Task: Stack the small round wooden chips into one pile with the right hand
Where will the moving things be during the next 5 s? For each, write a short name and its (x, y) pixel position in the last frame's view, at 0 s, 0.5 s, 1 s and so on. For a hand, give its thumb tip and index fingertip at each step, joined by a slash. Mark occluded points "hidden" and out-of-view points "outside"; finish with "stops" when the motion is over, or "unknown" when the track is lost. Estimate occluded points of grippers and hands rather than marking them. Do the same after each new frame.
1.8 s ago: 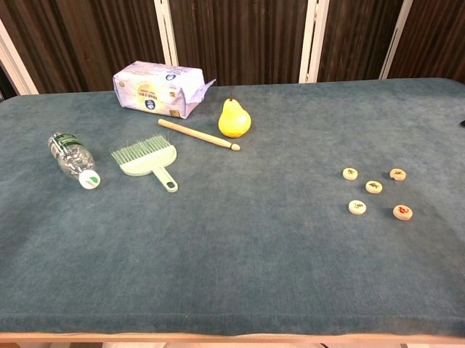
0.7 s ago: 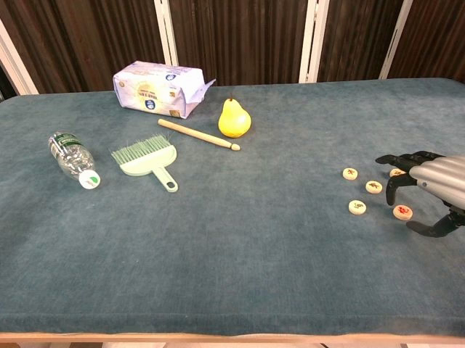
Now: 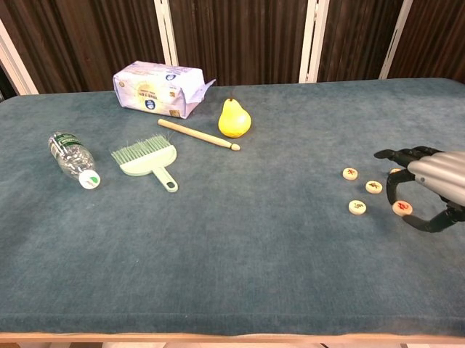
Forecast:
round wooden chip with red character: (402, 208) (356, 191) (359, 202) stops
round wooden chip with black character: (373, 187) (373, 187) (373, 187) (373, 187) (373, 187) (373, 187) (373, 188) (368, 188) (360, 188) (363, 195) (366, 198)
silver and black robot hand: (404, 217)/(393, 203) (358, 202)/(348, 187) (362, 211)/(352, 198) (362, 211)/(347, 195) (373, 200)/(358, 183) (384, 191)/(369, 174) (378, 195)/(367, 182) (371, 195)/(362, 183) (363, 196)/(352, 184) (367, 204)/(355, 191) (369, 207)/(355, 191)

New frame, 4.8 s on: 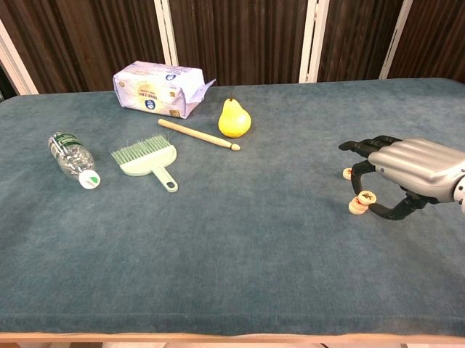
notched wooden chip with dark character: hidden hidden (397, 175) (397, 175) (397, 175) (397, 173) (362, 174) (368, 186) (368, 192) (366, 195) (365, 196)
silver and black robot hand: (370, 207)/(359, 194) (368, 207)/(348, 187) (395, 186)/(371, 157) (414, 175)/(399, 157) (400, 183)/(392, 170) (398, 180)/(391, 168) (364, 183)/(353, 169) (371, 194)/(360, 182) (372, 199)/(359, 186) (371, 201)/(355, 186) (379, 183)/(361, 163)

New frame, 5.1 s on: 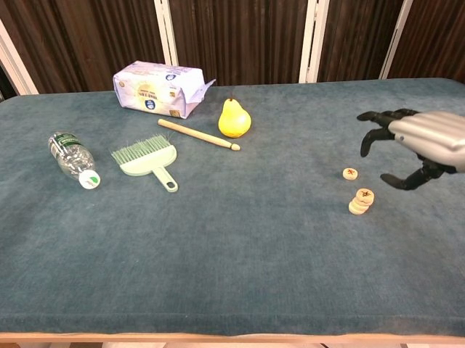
round wooden chip with red character: (350, 174) (350, 174) (350, 174) (350, 174) (350, 171) (355, 170) (370, 188) stops
silver and black robot hand: (381, 176)/(363, 155) (363, 174)/(347, 153) (353, 180)/(342, 163) (352, 182)/(346, 169) (352, 178)/(345, 166) (357, 177)/(349, 164) (374, 196)/(363, 183) (373, 197)/(360, 183) (380, 188)/(356, 169) (384, 187)/(357, 165) (380, 202)/(354, 182)

